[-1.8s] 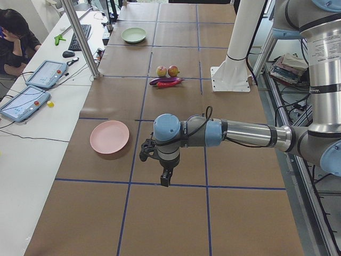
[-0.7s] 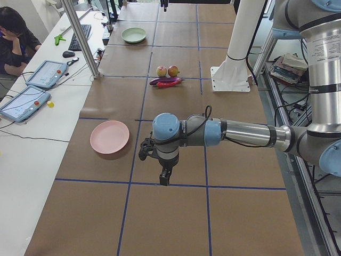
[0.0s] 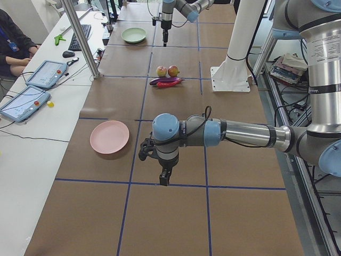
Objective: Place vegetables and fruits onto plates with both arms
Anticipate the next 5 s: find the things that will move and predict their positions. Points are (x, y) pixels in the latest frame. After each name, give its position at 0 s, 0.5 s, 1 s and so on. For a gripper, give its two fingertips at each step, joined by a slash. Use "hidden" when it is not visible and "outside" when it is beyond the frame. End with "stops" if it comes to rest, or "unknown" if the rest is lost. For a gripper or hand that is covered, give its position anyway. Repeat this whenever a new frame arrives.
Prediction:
red-yellow pomegranate: (173, 71) (173, 71) (172, 69) (170, 67) (168, 63) (155, 49) (142, 35) (137, 30) (138, 31) stops
robot's left gripper: (166, 183)/(173, 165) (167, 183)/(173, 164) (166, 183)/(173, 164) (167, 183)/(173, 165) (167, 183)/(173, 165) (167, 183)/(173, 164) (166, 182)/(173, 164) (166, 182)/(173, 164) (165, 179)/(172, 161) (145, 162)/(157, 147) (142, 132)/(149, 117)
robot's right gripper: (165, 49)/(164, 44) (169, 66)/(169, 59) (170, 73)/(171, 65) (172, 76)/(172, 68) (166, 67)/(166, 61) (150, 45)/(150, 40) (137, 34)/(137, 29) (137, 36)/(136, 31) (138, 35)/(136, 30) (137, 28)/(136, 23) (145, 21)/(145, 17)

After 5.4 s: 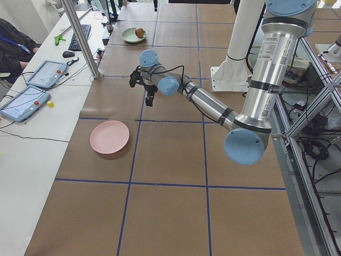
purple eggplant: hidden hidden (166, 80) (166, 80) (166, 79) (157, 79) (140, 79) (127, 99) (114, 121) (106, 135) (107, 135)
robot's left gripper: (150, 107)/(154, 94) (161, 90)/(162, 79) (168, 82)/(168, 74) (170, 80)/(170, 74) (169, 83)/(169, 77) (166, 77)/(165, 74) (147, 79)/(147, 76) (118, 106)/(119, 103) (108, 134)/(110, 130) (112, 138)/(116, 127) (113, 131)/(118, 118)
robot's right gripper: (156, 14)/(155, 9) (166, 7)/(164, 3) (170, 5)/(169, 1) (170, 5)/(169, 1) (170, 5)/(169, 1) (170, 5)/(169, 1) (170, 5)/(169, 1) (170, 5)/(169, 1) (170, 5)/(169, 1) (169, 5)/(168, 1) (161, 15)/(160, 11)

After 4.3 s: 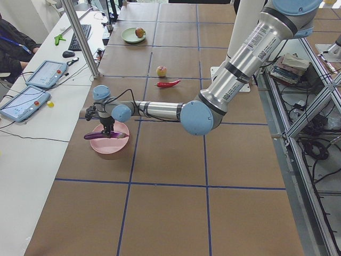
yellow-pink peach: (161, 71) (161, 71) (161, 71) (161, 71) (161, 71) (161, 71) (161, 71) (159, 69) (143, 48) (132, 35) (131, 36)
robot's left gripper: (110, 138)/(113, 131) (113, 134)/(118, 121) (113, 127)/(118, 114) (114, 122)/(118, 110) (115, 121)/(119, 109) (116, 122)/(120, 109) (116, 122)/(120, 109) (117, 122)/(121, 110) (118, 122)/(122, 109) stops
robot's right gripper: (170, 5)/(169, 1) (164, 10)/(163, 6) (158, 30)/(158, 26) (155, 52)/(157, 46) (154, 66)/(156, 59) (157, 73)/(159, 66) (160, 75)/(161, 69) (150, 66)/(151, 61) (136, 47)/(136, 41) (131, 39)/(130, 34) (132, 40)/(132, 34)

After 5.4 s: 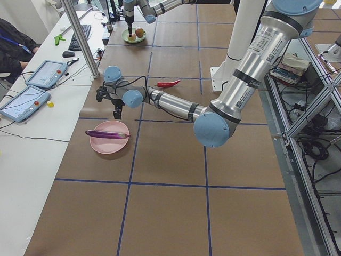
red chili pepper: (168, 84) (168, 84) (168, 84) (168, 84) (168, 84) (161, 86) (149, 88) (131, 107) (113, 128) stops
robot's left gripper: (121, 118)/(124, 105) (133, 106)/(134, 95) (146, 93)/(145, 83) (161, 87)/(160, 79) (168, 87)/(167, 81) (167, 86)/(167, 84) (150, 90)/(150, 88) (123, 111)/(124, 108) (112, 132)/(113, 129) (108, 133)/(112, 123) (108, 136)/(114, 123)
robot's right gripper: (130, 36)/(130, 30) (135, 23)/(134, 18) (151, 15)/(150, 10) (165, 11)/(164, 8) (168, 10)/(168, 7) (169, 10)/(168, 6) (170, 10)/(169, 7) stops

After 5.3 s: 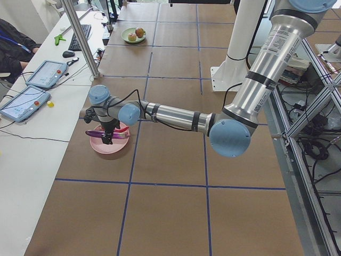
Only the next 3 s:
robot's left gripper: (111, 144)/(118, 130) (125, 166)/(133, 150) (148, 185)/(153, 166) (155, 186)/(159, 167) (159, 184)/(164, 165) (162, 185)/(166, 166) (162, 184)/(166, 165)

